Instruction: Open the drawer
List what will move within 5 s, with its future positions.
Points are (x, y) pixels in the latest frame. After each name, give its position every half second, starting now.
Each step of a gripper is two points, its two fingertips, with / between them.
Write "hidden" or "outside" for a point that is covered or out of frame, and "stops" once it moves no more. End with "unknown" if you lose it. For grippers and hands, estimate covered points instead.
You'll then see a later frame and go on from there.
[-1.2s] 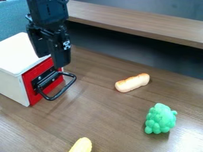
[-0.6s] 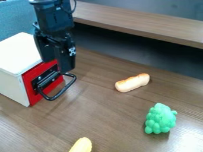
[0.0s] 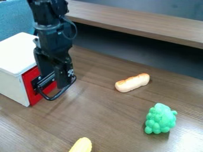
wooden drawer with red front and black handle: (29, 72) (29, 72) (29, 72) (29, 72) (29, 72) (30, 73) (37, 76) (45, 79) (55, 84) (64, 88) (67, 89)
black robot gripper: (48, 76)/(64, 87) (50, 84)/(65, 97) (56, 83)/(73, 98) (56, 84)/(73, 98) (62, 88)/(77, 100) (64, 95)/(80, 106) (74, 100)/(88, 111) (83, 104)/(97, 116) (93, 109)/(106, 122) (103, 114)/(116, 128) (102, 108)/(114, 122)

